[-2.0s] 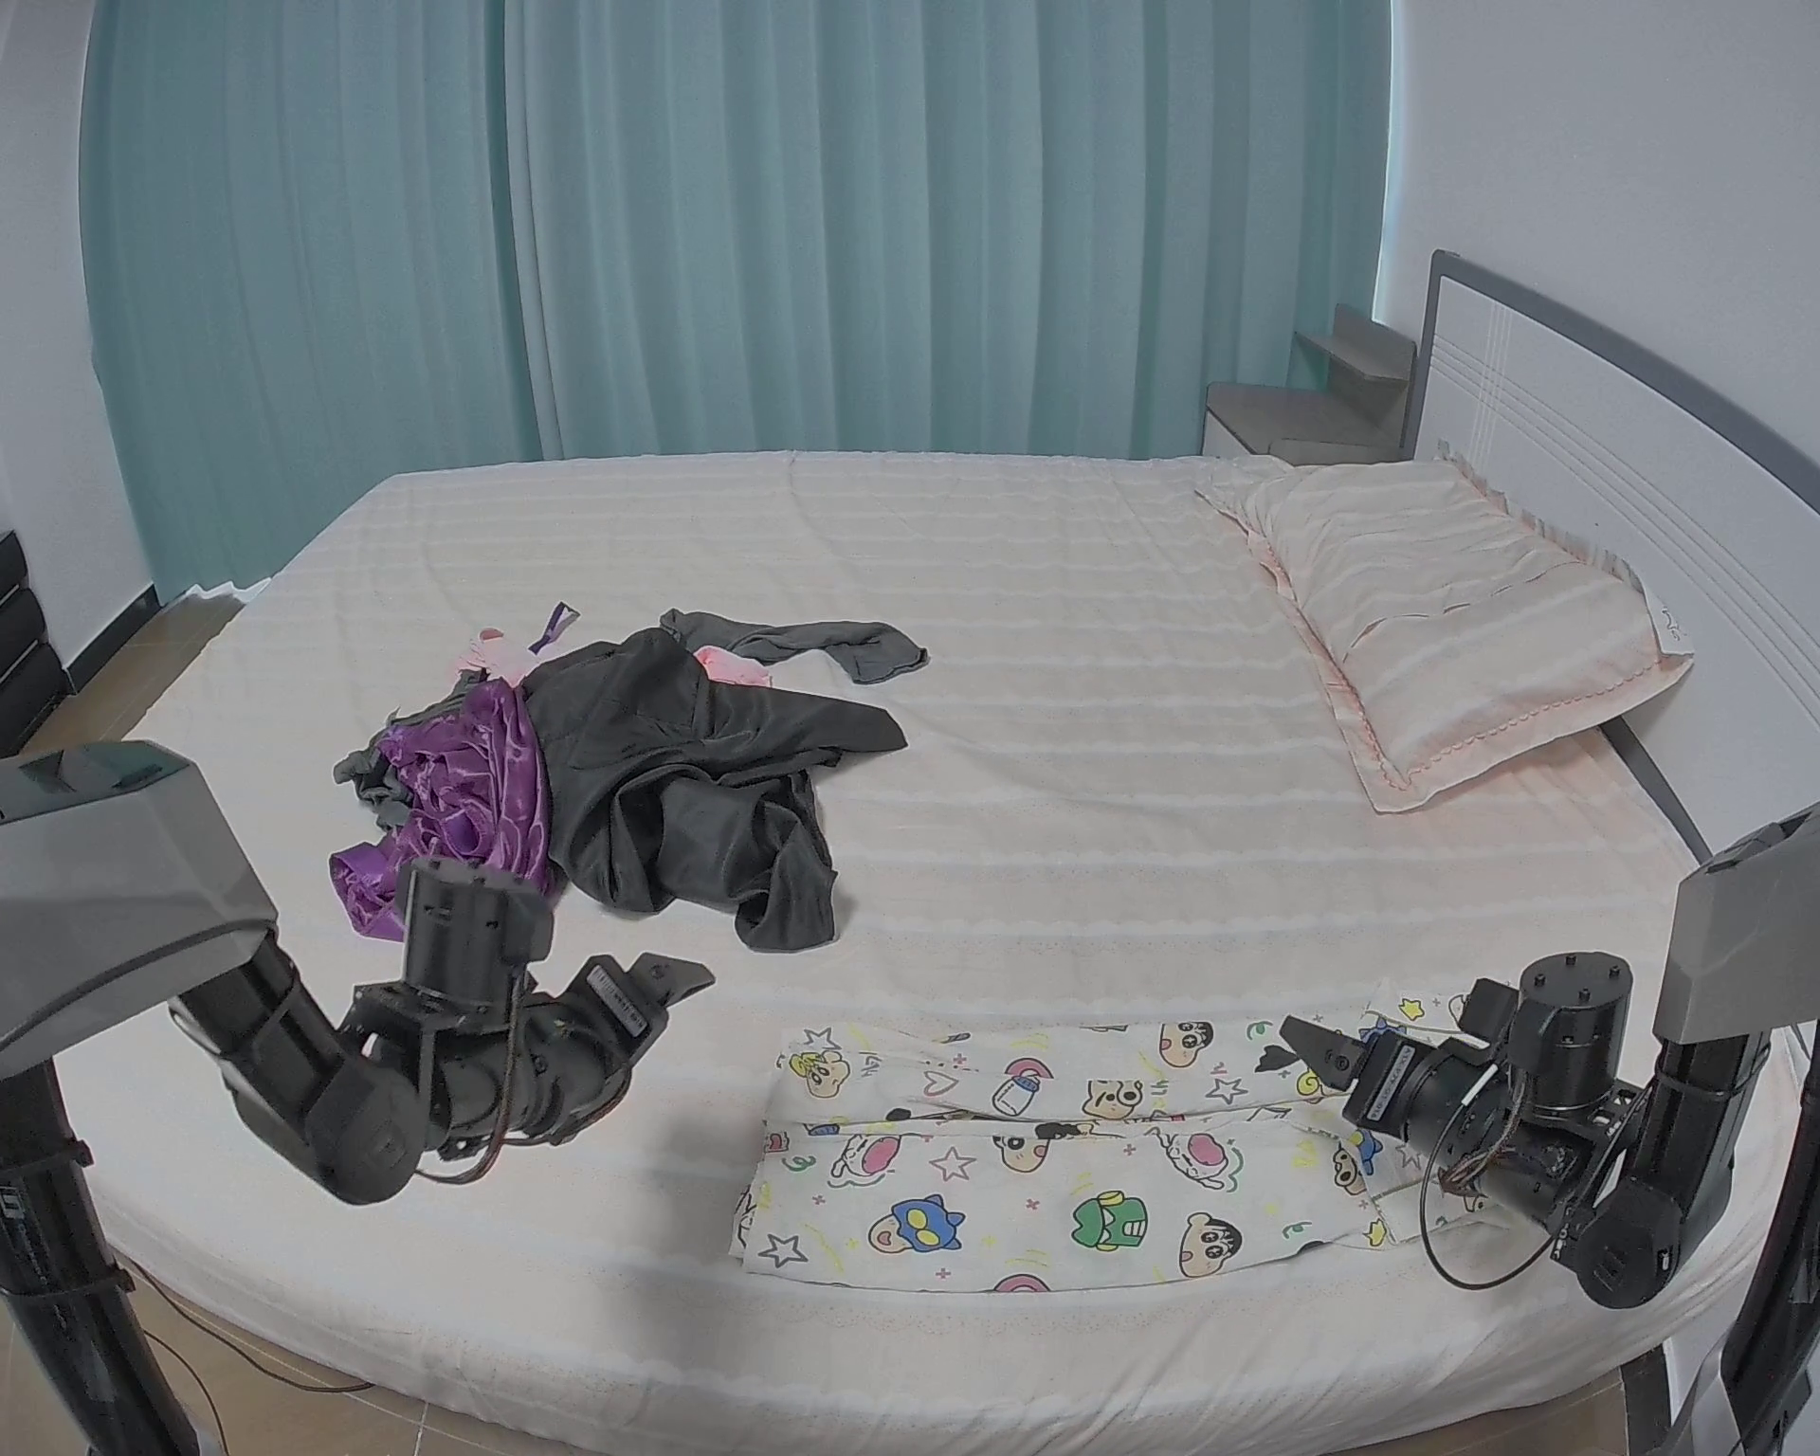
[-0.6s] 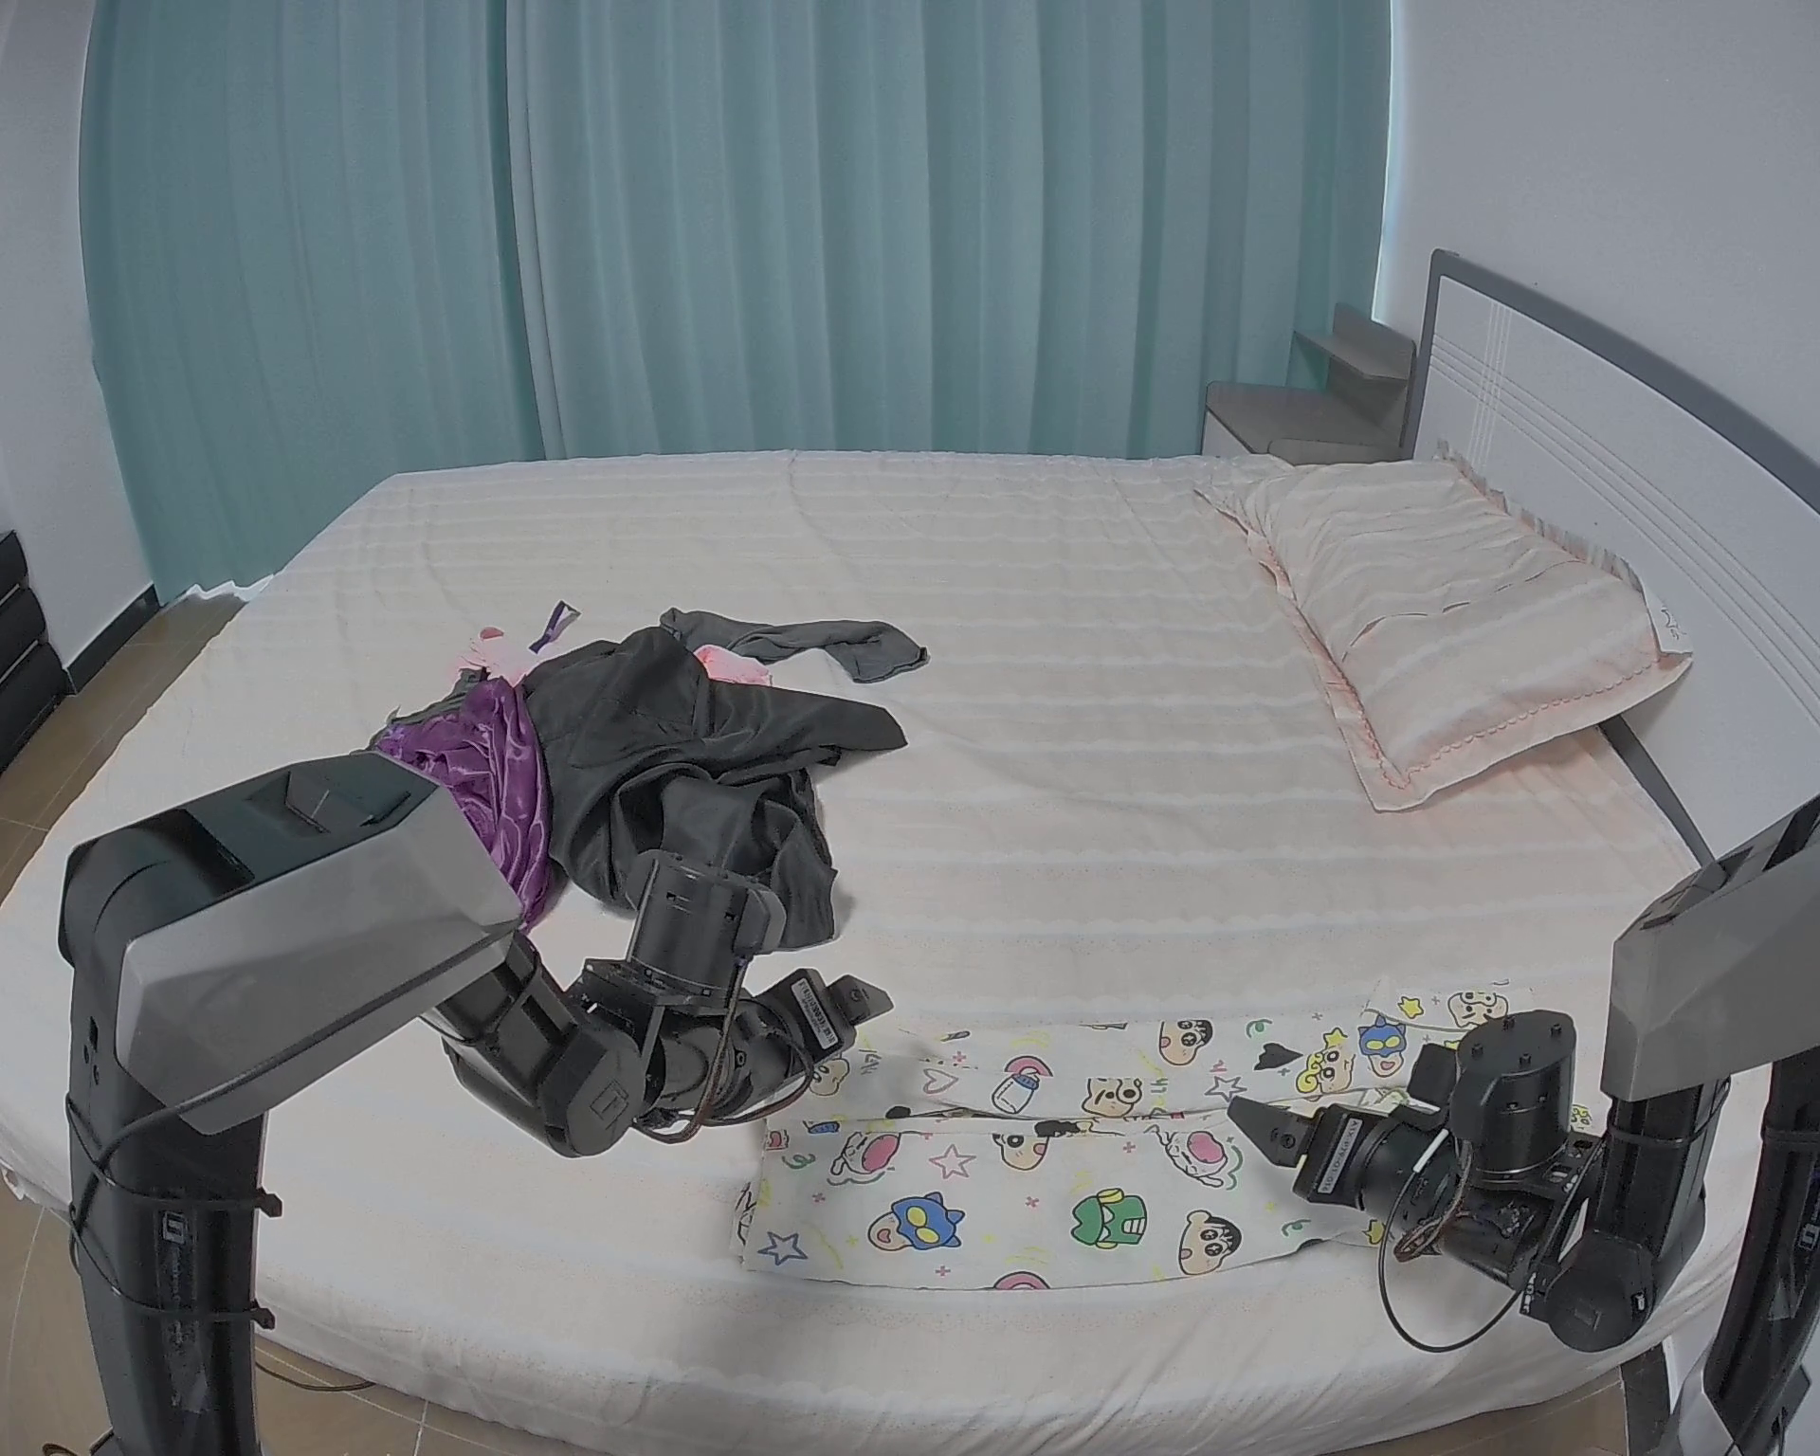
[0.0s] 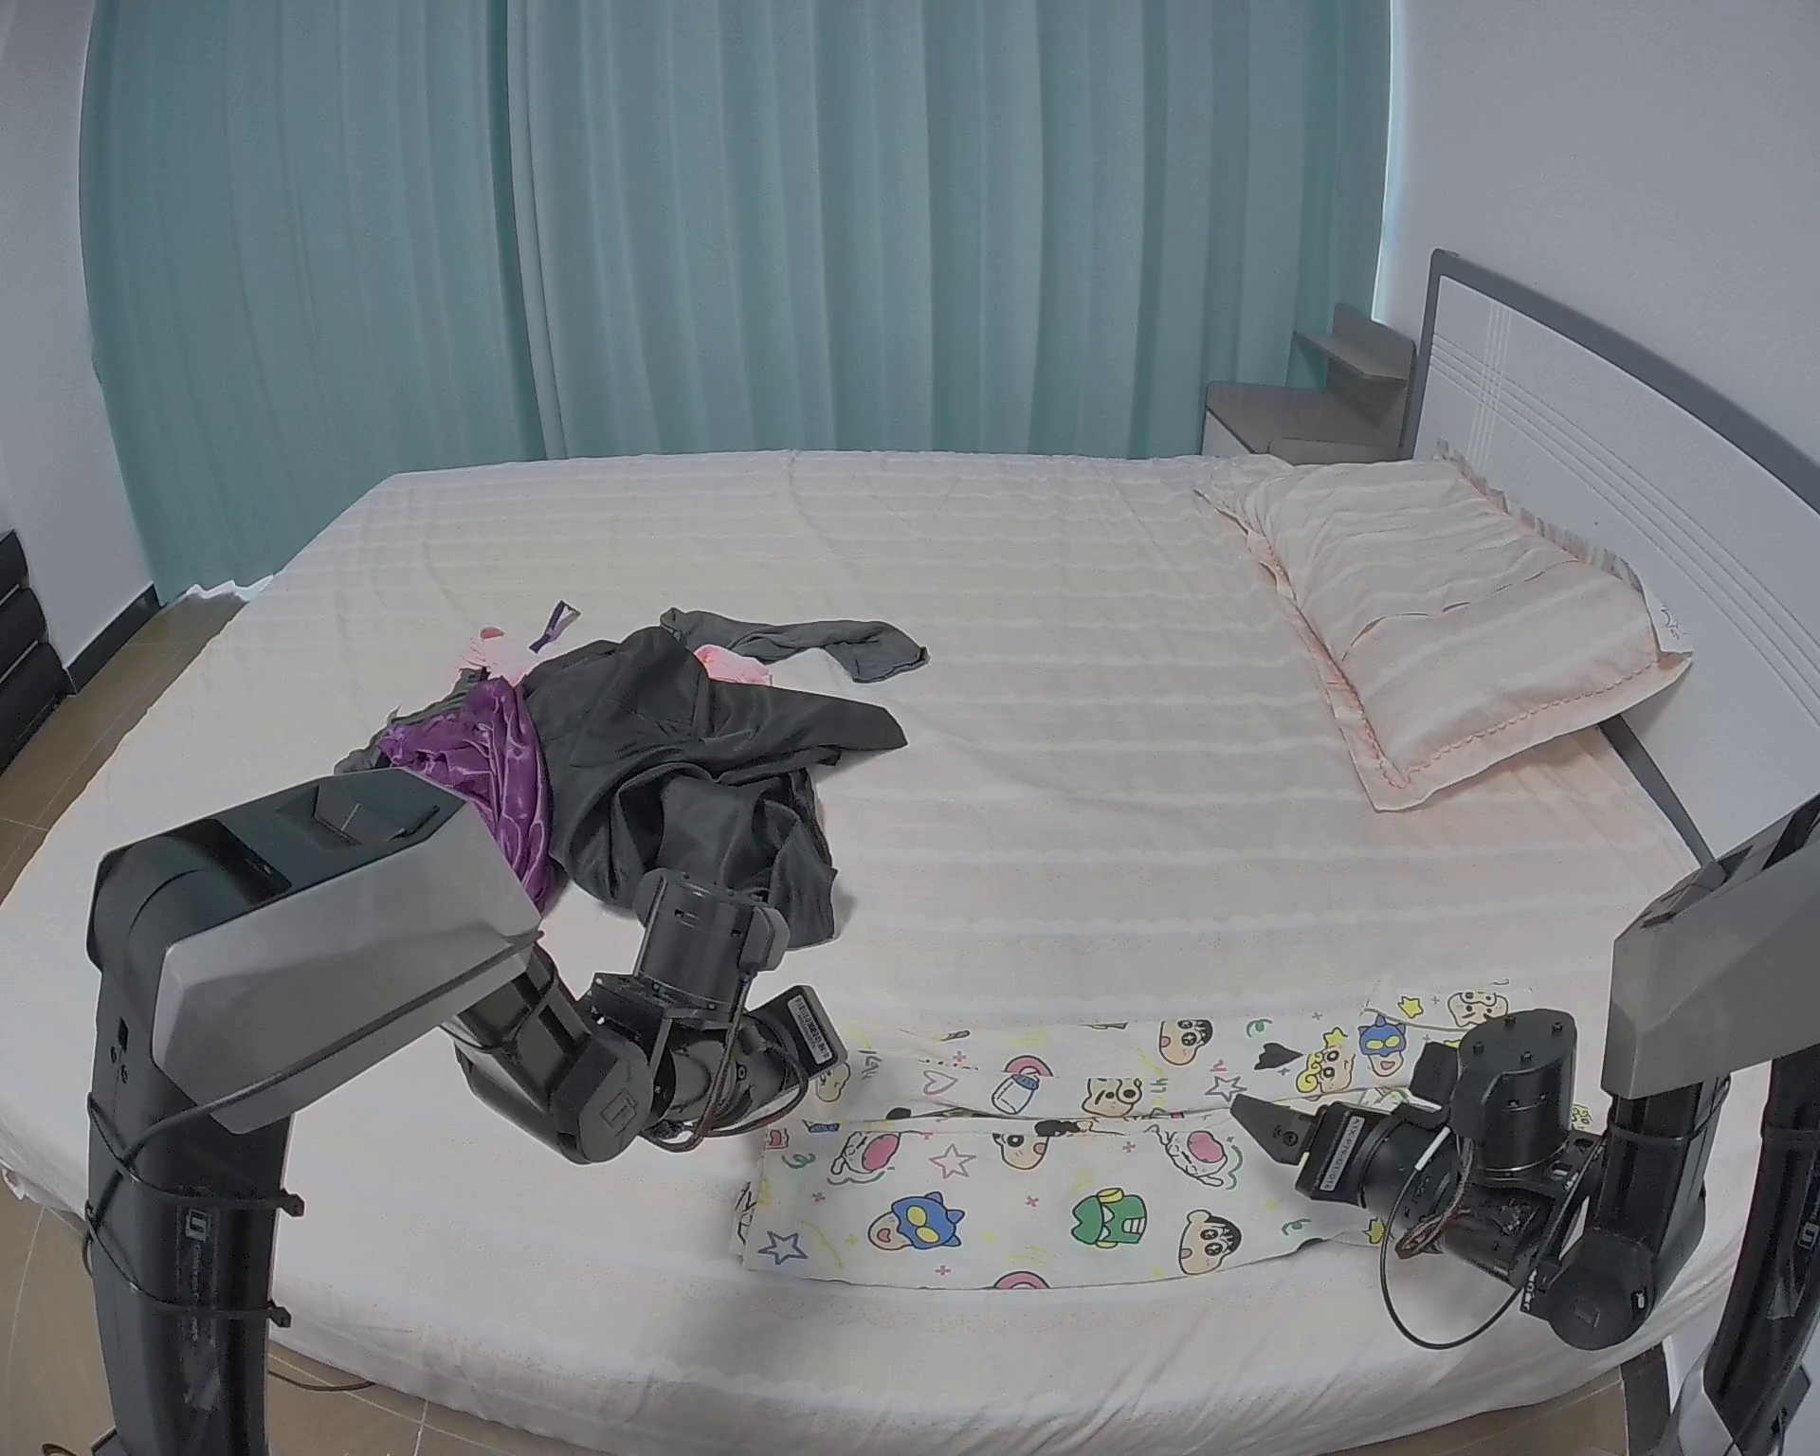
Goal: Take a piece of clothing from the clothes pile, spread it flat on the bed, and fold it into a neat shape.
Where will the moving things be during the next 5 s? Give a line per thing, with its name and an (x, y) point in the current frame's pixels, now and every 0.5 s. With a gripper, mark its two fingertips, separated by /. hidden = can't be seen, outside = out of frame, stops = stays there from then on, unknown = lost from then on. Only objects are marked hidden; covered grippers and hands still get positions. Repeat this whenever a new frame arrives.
robot's left gripper: (807, 1055)/(817, 1050) (788, 1016)/(792, 1013) (795, 915)/(799, 911) (783, 942)/(788, 940) (745, 1057)/(750, 1055) (740, 1111)/(748, 1109) (686, 1140)/(797, 1087) (657, 1121)/(746, 1042) (642, 1137)/(731, 1058) stops
robot's right gripper: (1242, 1101)/(1348, 1123) (1244, 1100)/(1350, 1123) (1250, 1091)/(1353, 1119) (1260, 1081)/(1361, 1112) (1263, 1079)/(1363, 1111) (1283, 1066)/(1380, 1101) (1365, 1031)/(1455, 1079) (1396, 1050)/(1483, 1101) (1427, 1039)/(1509, 1093) (1449, 1013)/(1527, 1071) (1481, 1049)/(1485, 1052)

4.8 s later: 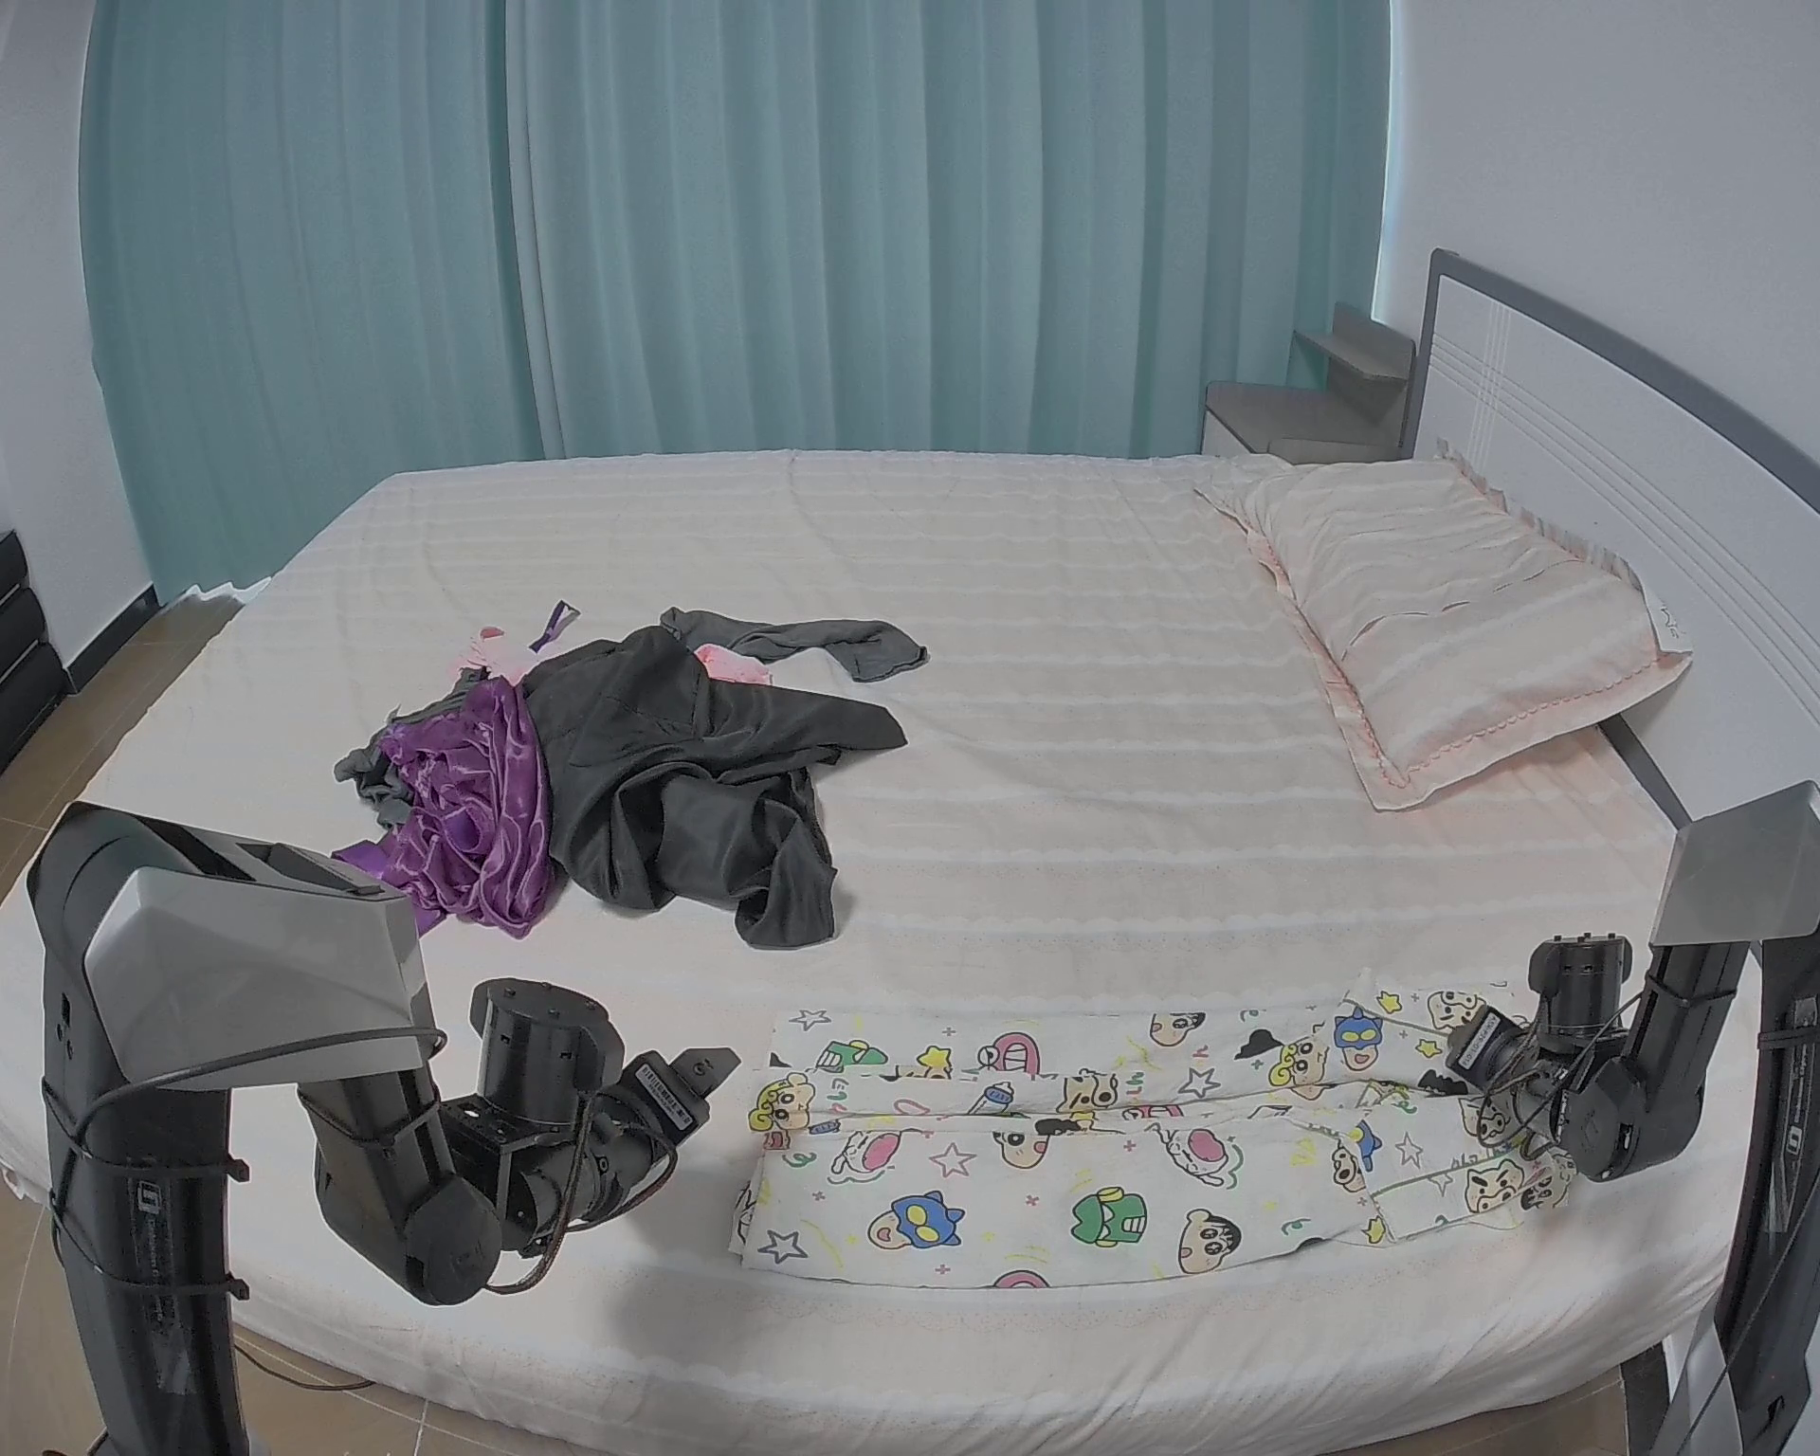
white cartoon-print garment: (1143, 1140) (1148, 1137) (1157, 1137) (1157, 1137) (1160, 1137) (1190, 1145) (1209, 1149) (1209, 1149) (1200, 1146) (1155, 1155) (1155, 1159)
robot's left gripper: (641, 1139)/(729, 1060) (641, 1139)/(729, 1060) (641, 1140)/(729, 1060) (642, 1121)/(731, 1040) (639, 1113)/(728, 1033) (660, 1130)/(758, 1061) (758, 1130)/(876, 1085) (773, 1150)/(887, 1095) (770, 1153)/(885, 1098) (742, 1165)/(864, 1125) (721, 1146)/(845, 1115)
robot's right gripper: (1457, 1035)/(1502, 1067) (1494, 1040)/(1498, 1042) (1516, 1038)/(1527, 1046) (1482, 990)/(1565, 1040) (1481, 966)/(1566, 1017) (1485, 957)/(1569, 1010) (1477, 958)/(1562, 1011) stops

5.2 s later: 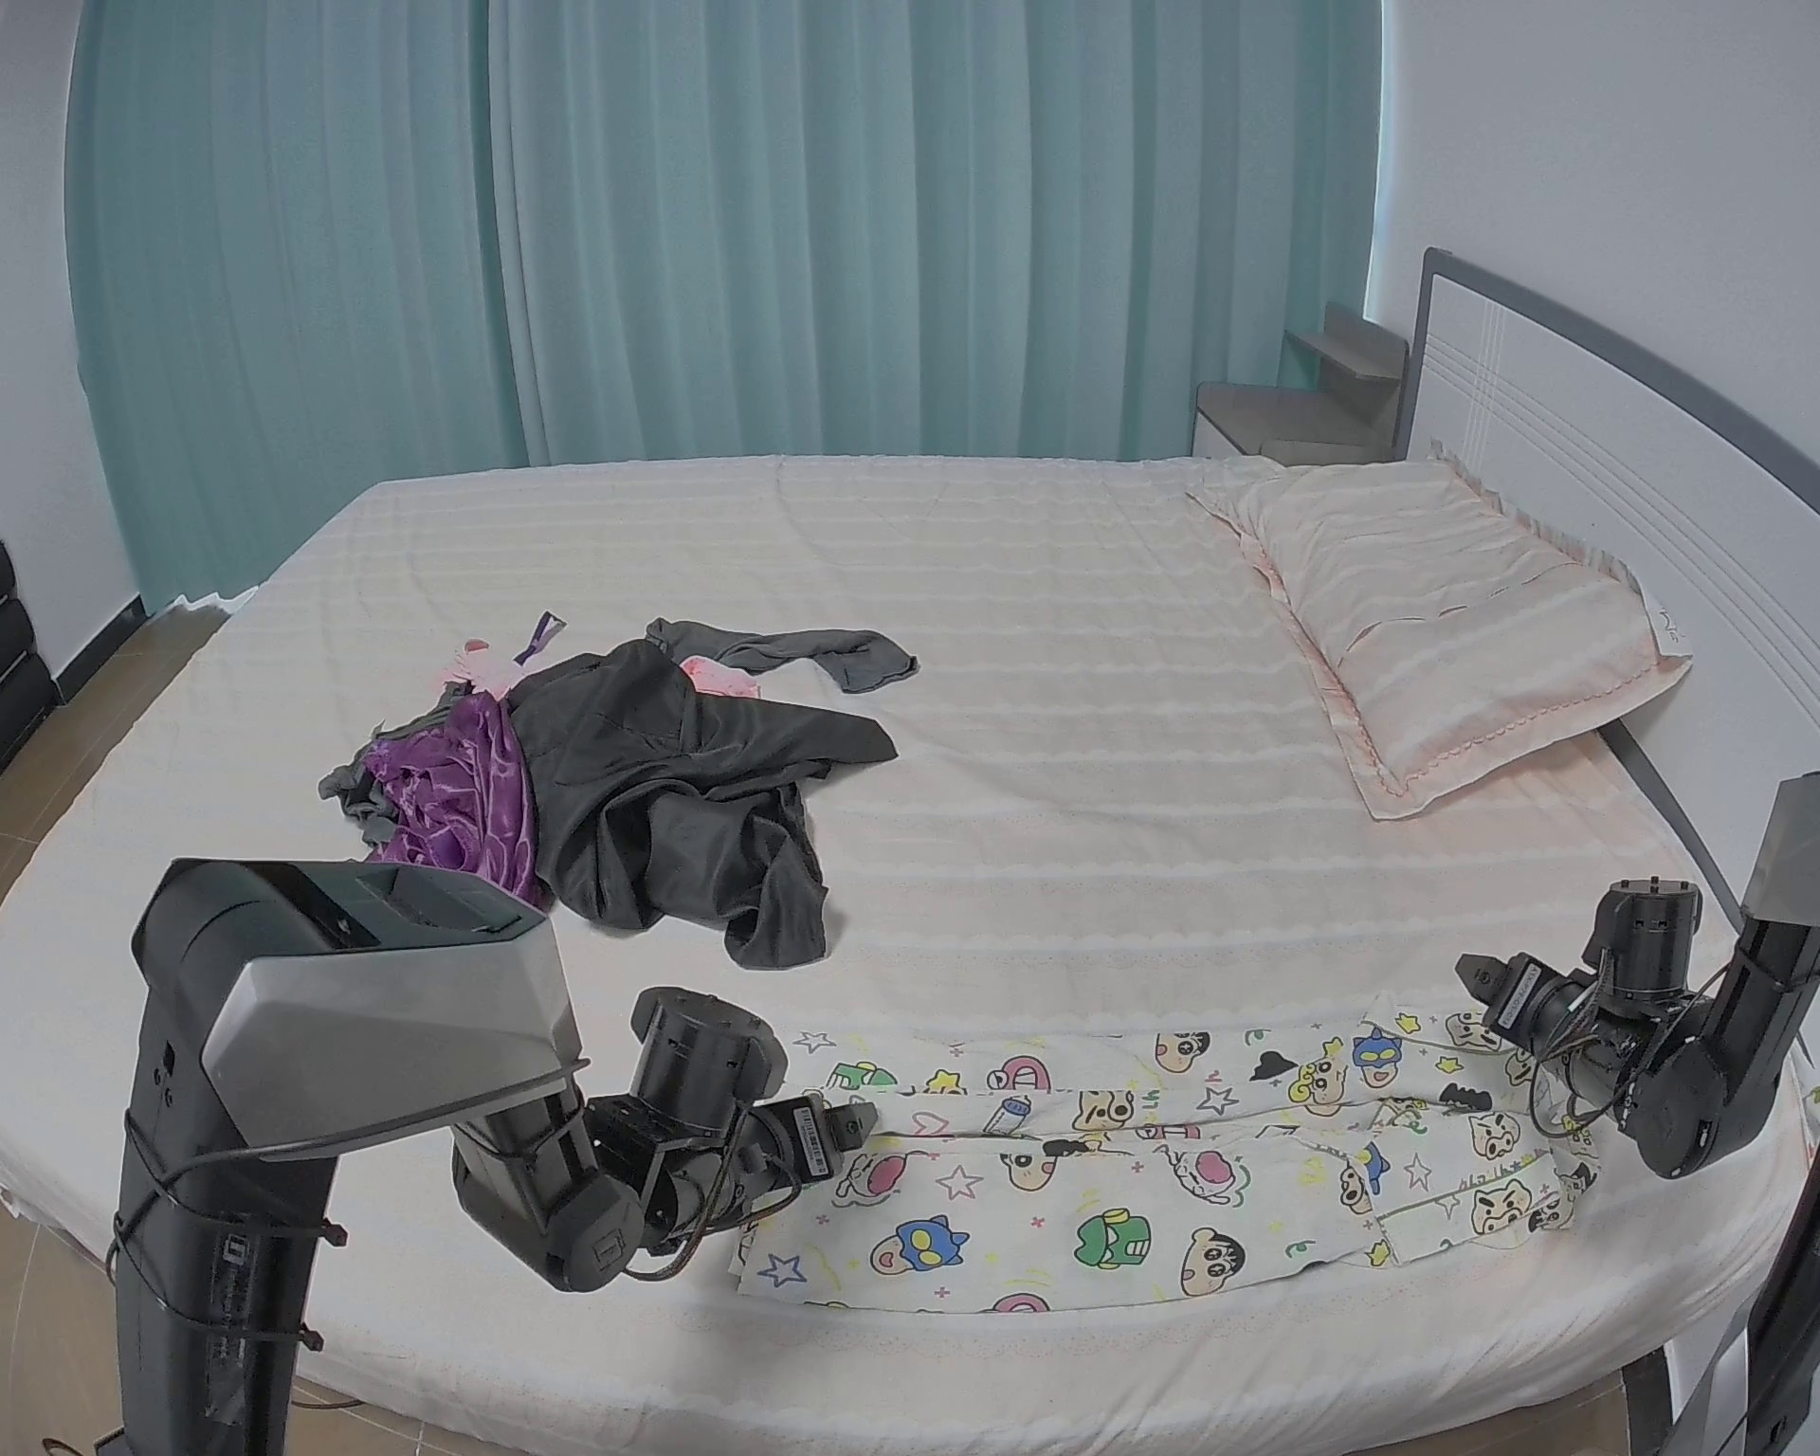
white cartoon-print garment: (1155, 1160) (1149, 1161) (1144, 1162) (1109, 1162) (988, 1157) (825, 1148) (690, 1139) (727, 1141) (790, 1148) (842, 1155) (845, 1155)
robot's left gripper: (739, 1136)/(862, 1109) (777, 1143)/(861, 1134) (811, 1139)/(819, 1138) (715, 1121)/(722, 1118) (576, 1089)/(583, 1086) (336, 1026)/(340, 1021) (219, 980)/(222, 974) (428, 984)/(434, 980) (796, 1008)/(805, 1004) (933, 1034)/(943, 1030) (872, 1096)/(1013, 1045)

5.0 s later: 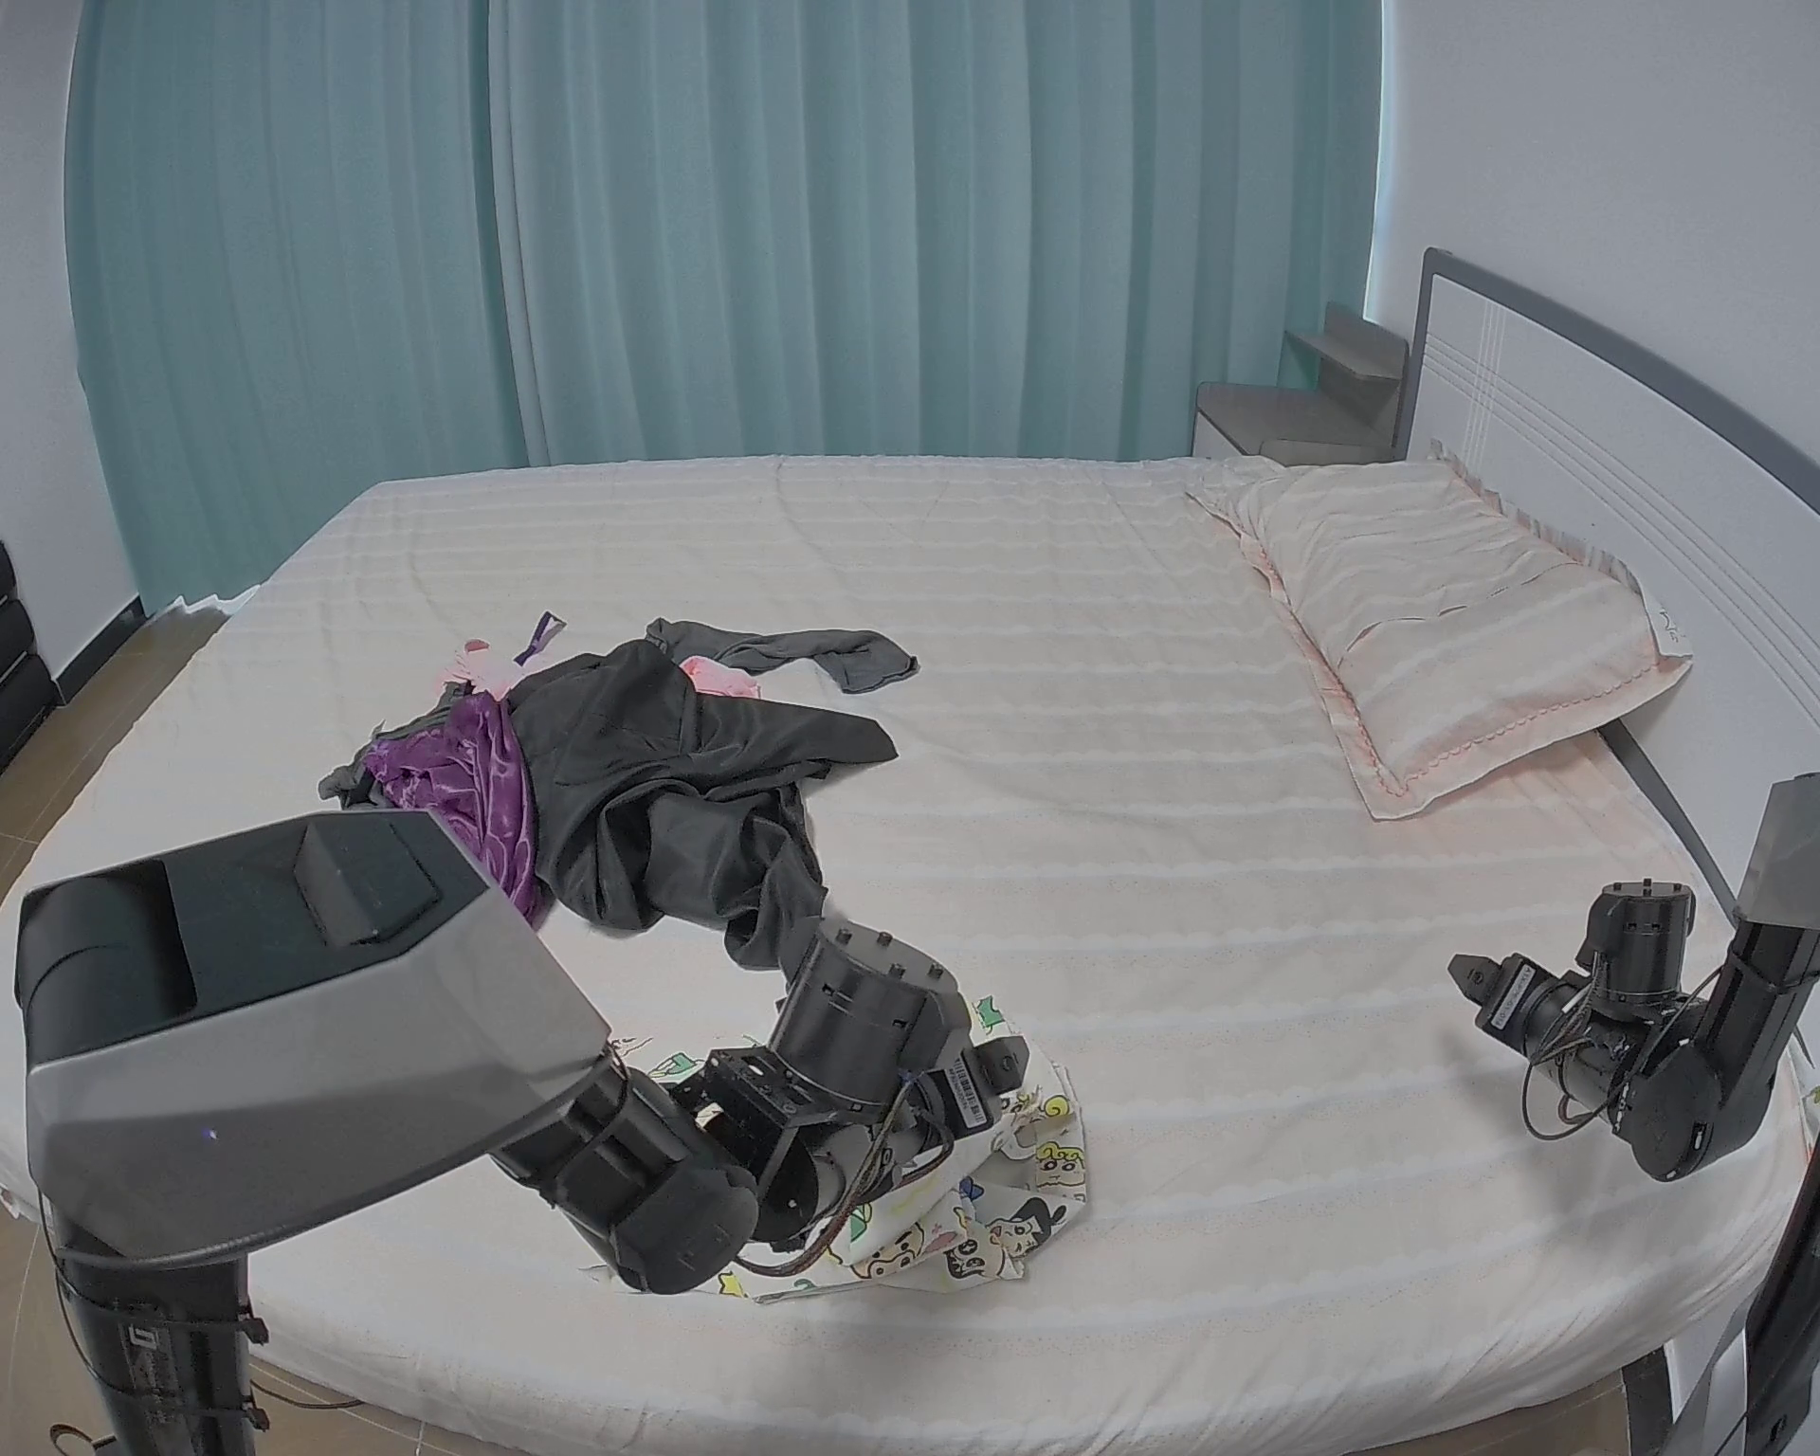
white cartoon-print garment: (845, 1155) (845, 1155) (844, 1147) (843, 1118) (861, 1106) (938, 1107) (1045, 1114) (1098, 1123) stops
robot's left gripper: (872, 1096)/(1013, 1045) (745, 1142)/(883, 1075) (650, 1239)/(738, 1128) (644, 1251)/(727, 1137) (634, 1252)/(709, 1135) (613, 1225)/(679, 1103) (620, 1228)/(684, 1109) (622, 1244)/(694, 1133) stops
robot's right gripper: (1459, 965)/(1543, 1018) (1441, 968)/(1528, 1019) (1380, 1000)/(1474, 1045) (1357, 1016)/(1455, 1057) (1355, 1000)/(1453, 1042) (1304, 985)/(1403, 1026) (1152, 1038)/(1274, 1048) (1077, 1088)/(1210, 1044) (1186, 1073)/(1197, 1069) (1299, 1109)/(1304, 1108) (1361, 1168)/(1376, 1165)

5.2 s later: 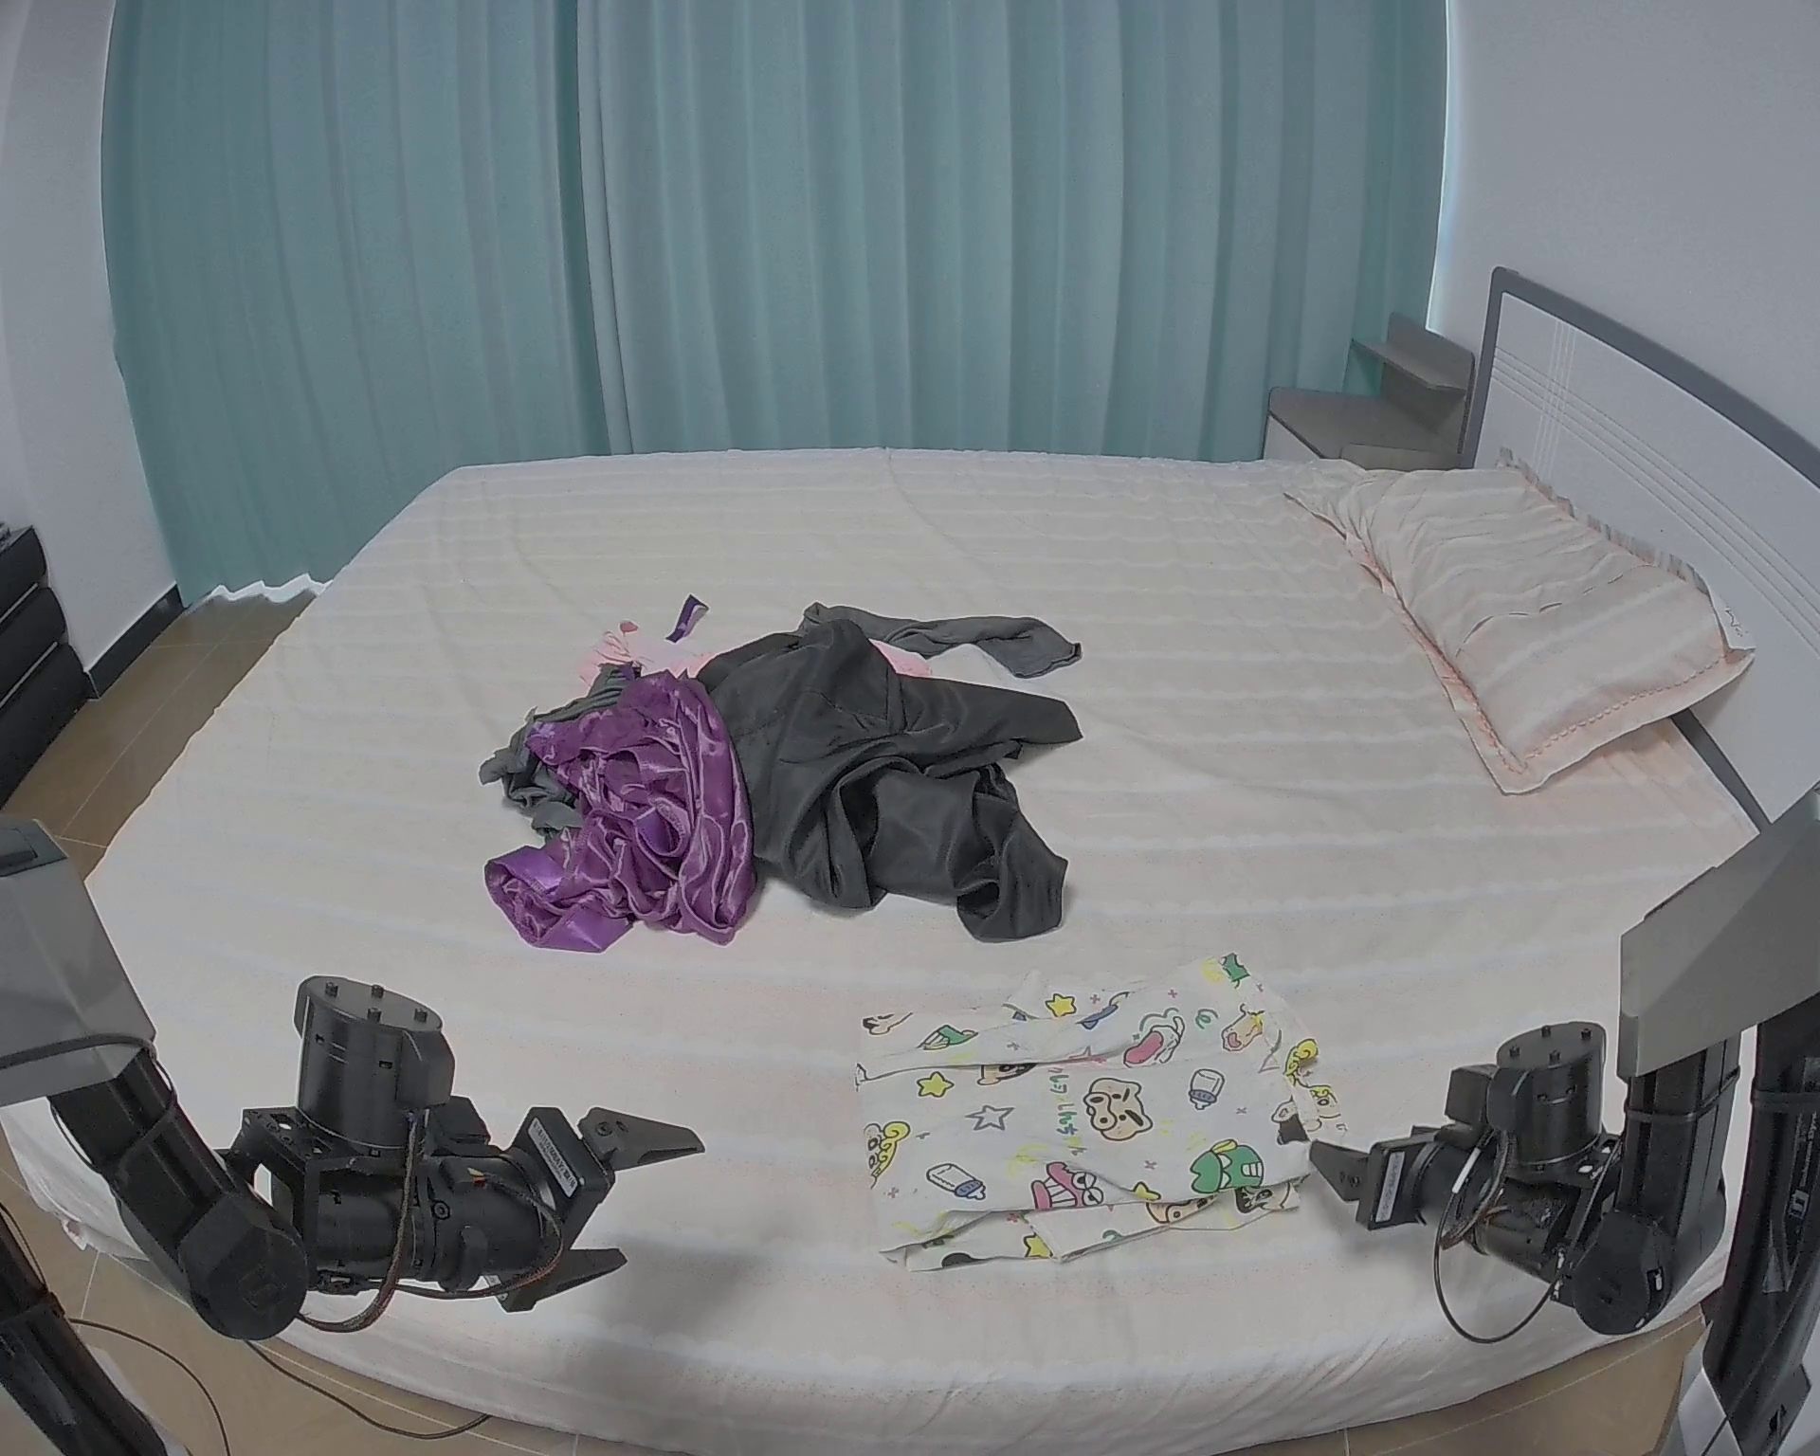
robot's right gripper: (1322, 1147)/(1414, 1136) (1247, 968)/(1355, 971) (1177, 974)/(1277, 979) (1180, 985)/(1231, 987) (1251, 961)/(1256, 962) (1274, 953)/(1278, 954) (1258, 945)/(1330, 970) (1180, 926)/(1273, 954) (1167, 947)/(1259, 972) (1208, 968)/(1229, 973) (1261, 953)/(1265, 954)

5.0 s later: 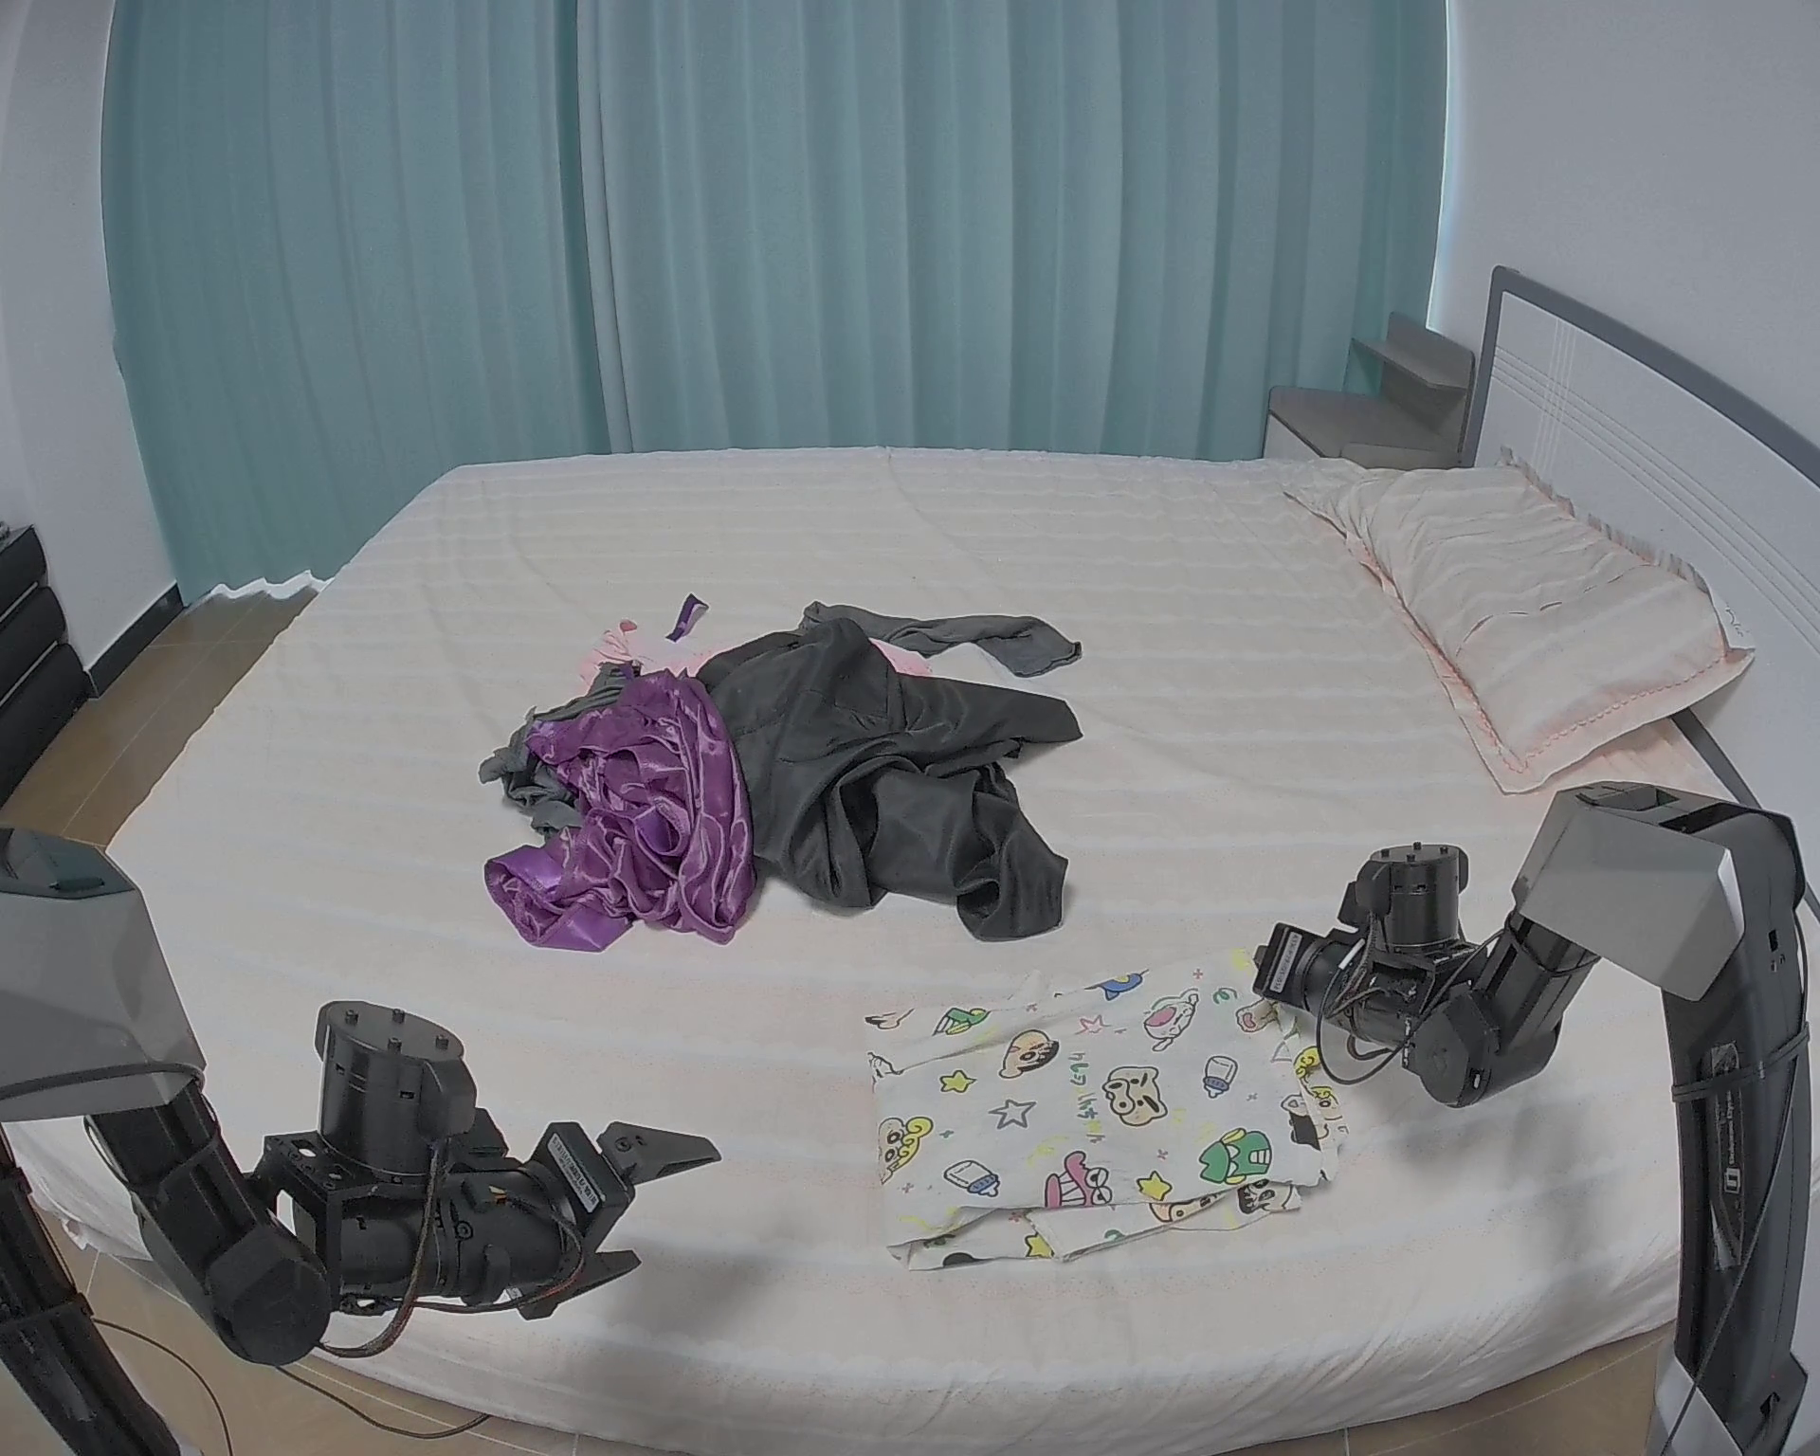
white cartoon-print garment: (1109, 1118) (1109, 1118) (1109, 1118) (1111, 1118) (1113, 1119) (1115, 1120) (1120, 1123) (1118, 1123) (1112, 1123) (1061, 1150) (1021, 1172)
robot's right gripper: (1261, 953)/(1265, 954) (1292, 941)/(1296, 942) (1287, 1041)/(1357, 1057) (1237, 1104)/(1335, 1114) (1220, 1160)/(1289, 1161) (1293, 1176)/(1298, 1176) (1313, 1188)/(1321, 1188) (1275, 1158)/(1375, 1155) (1279, 1142)/(1378, 1141) (1277, 1135)/(1376, 1135) (1253, 1123)/(1350, 1130)

